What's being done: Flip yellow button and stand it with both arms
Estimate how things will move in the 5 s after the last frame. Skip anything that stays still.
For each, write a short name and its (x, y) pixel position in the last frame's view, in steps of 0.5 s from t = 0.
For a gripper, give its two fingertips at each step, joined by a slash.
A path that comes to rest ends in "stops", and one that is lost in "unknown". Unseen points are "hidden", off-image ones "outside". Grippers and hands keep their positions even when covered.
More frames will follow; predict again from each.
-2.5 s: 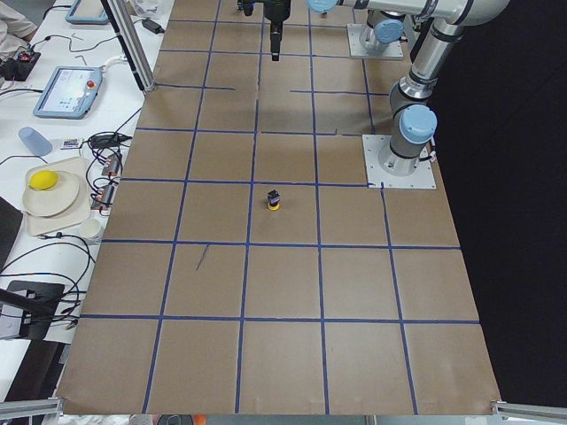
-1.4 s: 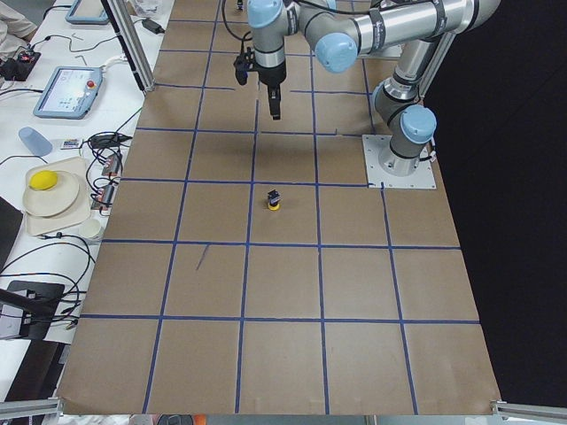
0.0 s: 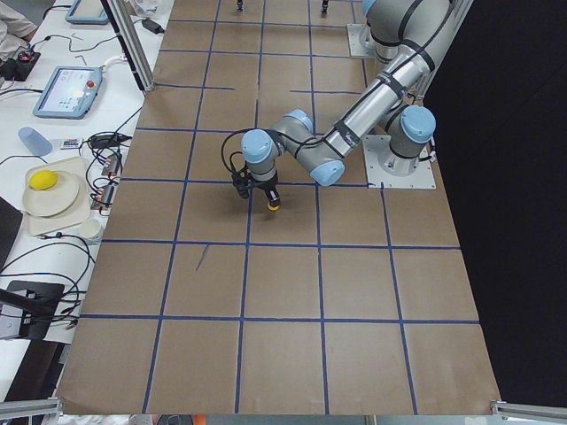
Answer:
robot's left gripper: (276, 205)/(267, 187) (274, 200)/(270, 192) (270, 174)/(266, 167) (262, 112)/(256, 106) (265, 48)/(258, 43) (275, 0)/outside outside outside stops

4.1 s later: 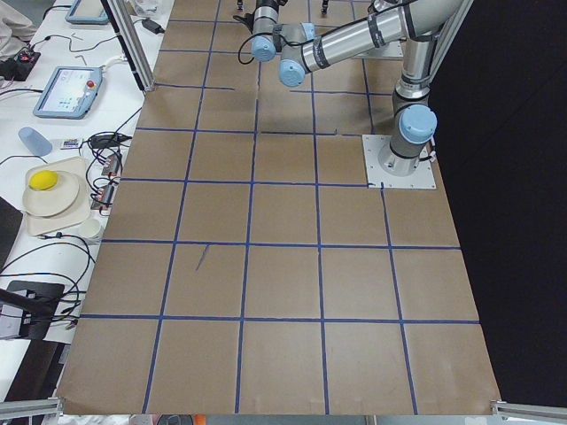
robot's left gripper: outside outside outside outside outside outside outside (259, 15)/outside (265, 50)/(261, 30) (256, 52)/(260, 35) (257, 55)/(261, 39)

